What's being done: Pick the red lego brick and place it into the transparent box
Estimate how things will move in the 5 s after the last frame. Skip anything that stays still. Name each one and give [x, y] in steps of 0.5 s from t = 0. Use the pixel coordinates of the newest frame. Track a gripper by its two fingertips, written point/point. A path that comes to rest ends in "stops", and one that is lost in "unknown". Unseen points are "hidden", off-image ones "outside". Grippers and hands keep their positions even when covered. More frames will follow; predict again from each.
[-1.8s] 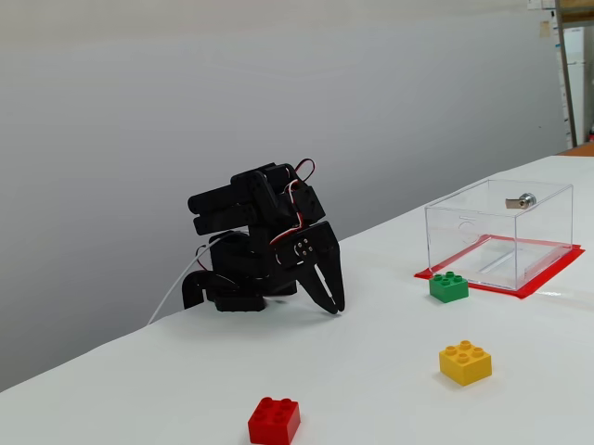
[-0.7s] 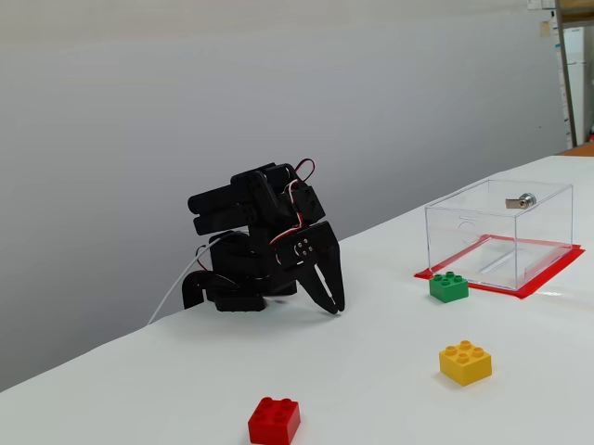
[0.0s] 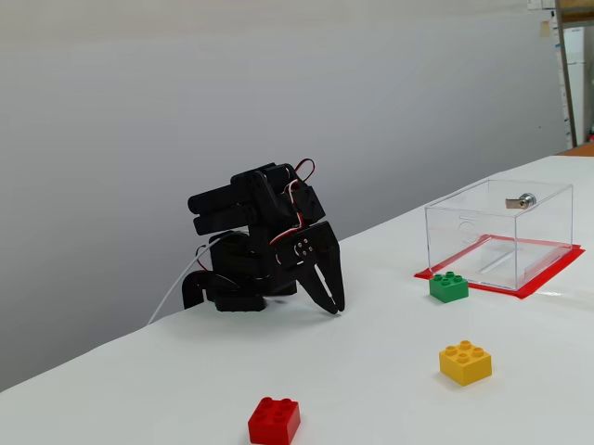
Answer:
gripper: [331, 316]/[329, 317] [331, 316]/[329, 317] [344, 304]/[342, 305] [357, 271]/[355, 272] [336, 274]/[333, 275] [299, 307]/[296, 308] [280, 352]/[277, 353] [275, 375]/[272, 375] [258, 393]/[254, 394] [261, 401]/[201, 409] [278, 399]/[213, 409]

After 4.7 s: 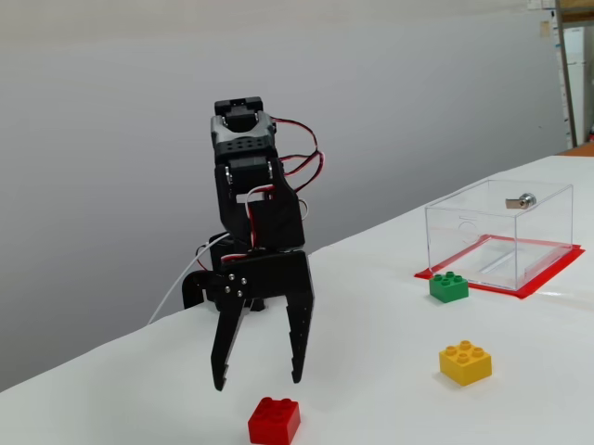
red lego brick: [274, 422] [274, 422] [274, 422] [274, 422] [287, 423] [285, 409] [302, 348] [335, 267] [383, 223] [431, 178] [467, 152]
gripper: [270, 399]/[206, 409] [282, 410]/[218, 420] [286, 427]/[223, 436] [286, 432]/[223, 441] [287, 434]/[255, 438] [287, 434]/[256, 438] [285, 376]/[253, 383] [334, 280]/[303, 289] [398, 212]/[376, 221] [441, 183]/[435, 188] [446, 173]/[449, 176]

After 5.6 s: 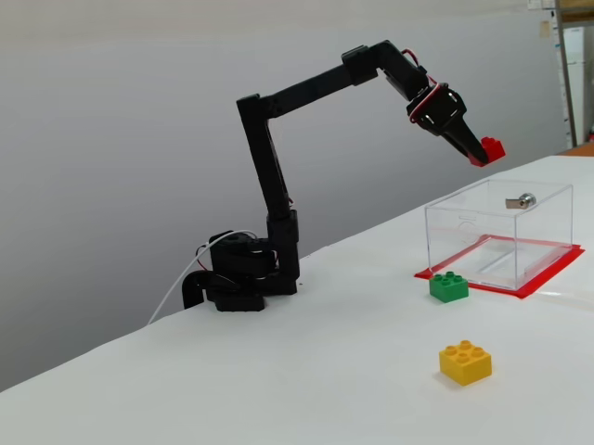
red lego brick: [486, 152] [490, 172] [494, 168] [501, 218] [507, 258] stops
gripper: [463, 175]/[472, 177] [463, 192]/[473, 194] [468, 190]/[478, 192] [467, 190]/[484, 194] [471, 189]/[471, 189] [465, 165]/[465, 165] [437, 140]/[437, 140] [382, 167]/[382, 167] [352, 223]/[352, 223] [357, 265]/[357, 265] [373, 281]/[373, 281]

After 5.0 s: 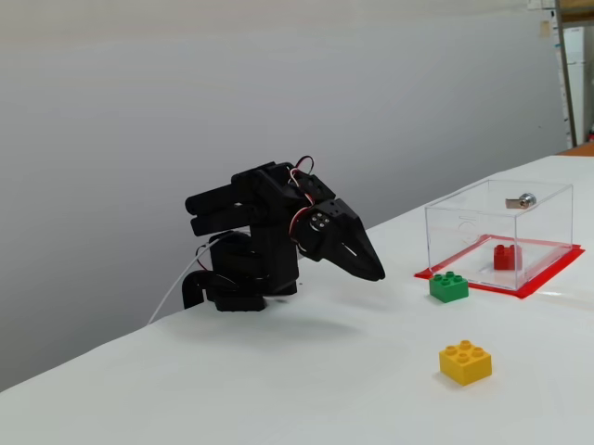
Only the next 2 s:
gripper: [373, 281]/[373, 281] [357, 308]/[357, 308] [334, 313]/[334, 313] stops

